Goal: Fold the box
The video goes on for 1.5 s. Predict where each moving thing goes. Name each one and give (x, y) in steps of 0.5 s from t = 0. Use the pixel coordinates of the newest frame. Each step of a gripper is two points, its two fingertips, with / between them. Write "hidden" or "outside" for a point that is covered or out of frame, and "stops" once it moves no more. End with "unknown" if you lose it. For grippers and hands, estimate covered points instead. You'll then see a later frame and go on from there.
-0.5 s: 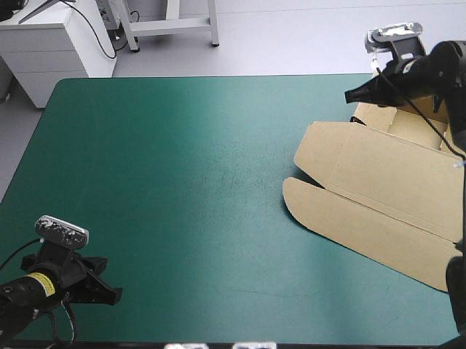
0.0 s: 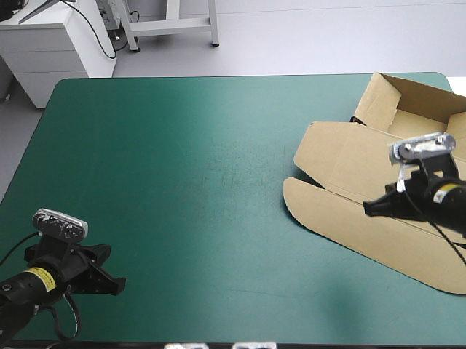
left gripper: (110, 250)/(124, 284) (114, 260)/(129, 291) (119, 277)/(133, 305) (123, 294)/(137, 318)
right gripper: (365, 208)/(387, 190) (370, 289)/(389, 257) (367, 308)/(385, 273) (363, 323)/(381, 284)

